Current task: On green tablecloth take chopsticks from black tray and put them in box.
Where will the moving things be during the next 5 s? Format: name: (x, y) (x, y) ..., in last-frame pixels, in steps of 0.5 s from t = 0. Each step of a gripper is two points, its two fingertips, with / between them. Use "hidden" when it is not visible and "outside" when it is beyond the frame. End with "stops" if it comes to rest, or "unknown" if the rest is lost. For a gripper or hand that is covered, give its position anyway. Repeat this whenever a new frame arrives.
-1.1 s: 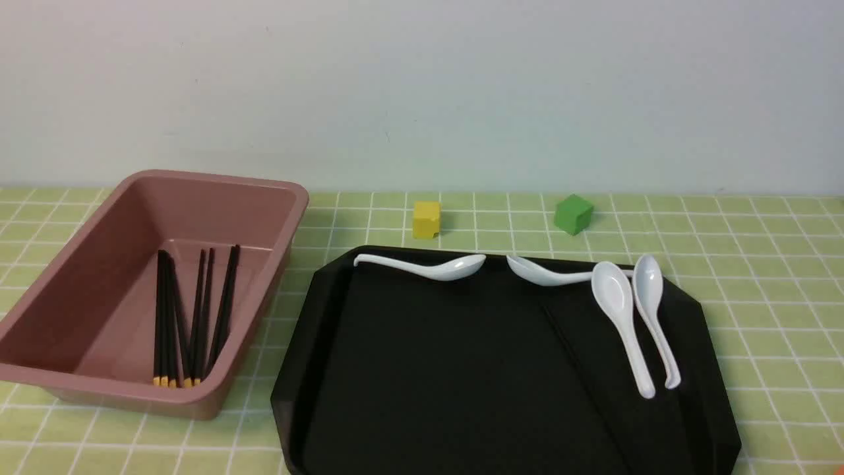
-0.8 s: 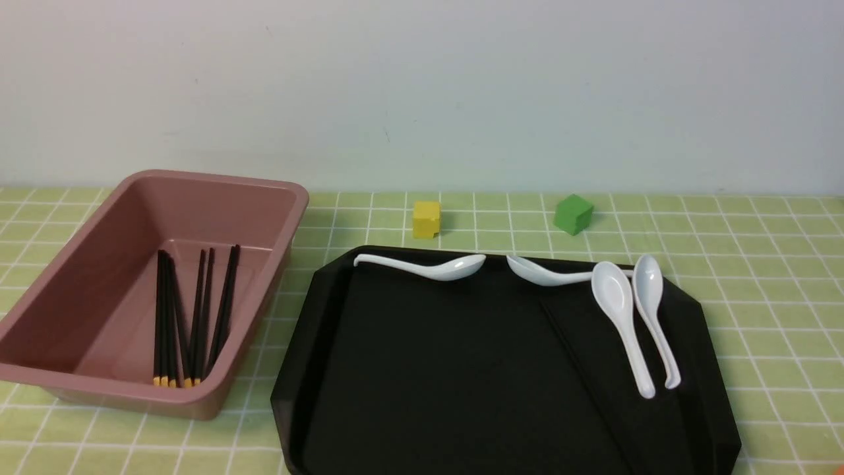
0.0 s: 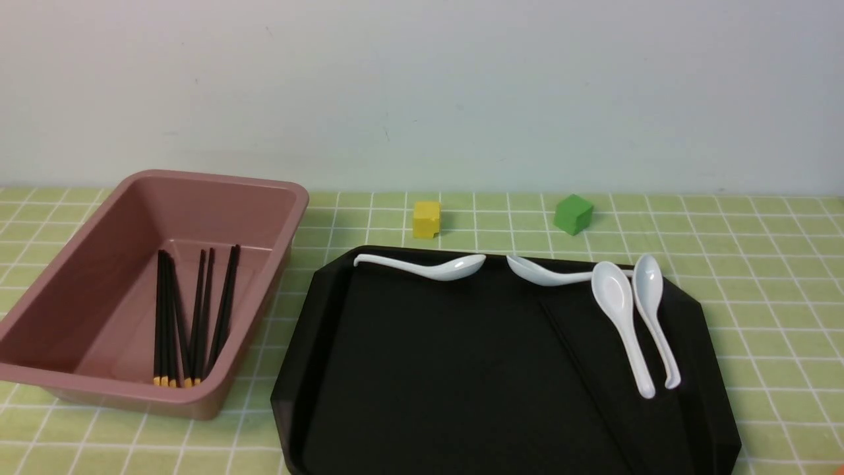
black chopstick with yellow end: (585, 384) (585, 384) (585, 384) (585, 384) (585, 384) (585, 384) (585, 384) (567, 364) (414, 231) (180, 189) (177, 315)
black chopstick with yellow end: (591, 384) (591, 384) (591, 384) (591, 384) (591, 384) (591, 384) (591, 384) (572, 364) (417, 234) (185, 194) (192, 294)
robot's right gripper: outside outside outside outside outside (642, 433)/(652, 432) (600, 445)/(635, 435) (618, 438)/(630, 435) (401, 264)/(413, 263) (173, 238)/(188, 236) (230, 243)/(241, 240)

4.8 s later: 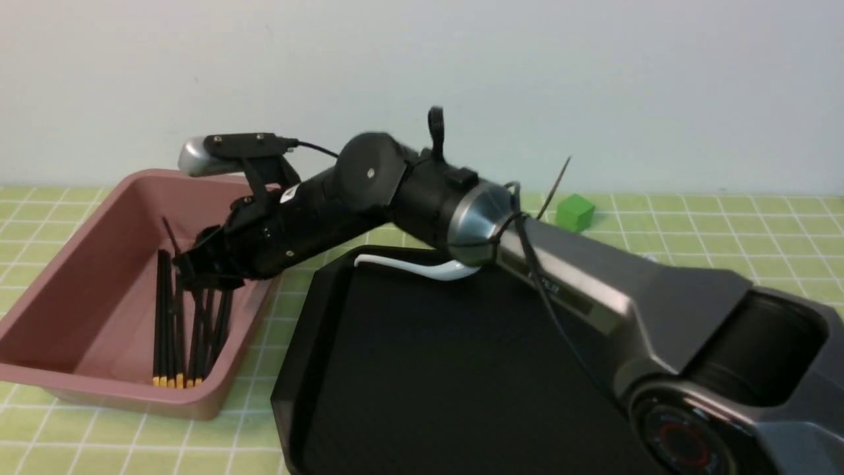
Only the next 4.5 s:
black chopstick with yellow end: (189, 290) (198, 302) stops
robot's right gripper: (184, 277)/(206, 271) (404, 26)/(404, 26) outside outside (832, 300)/(835, 297) (813, 347)/(817, 344) outside outside stops

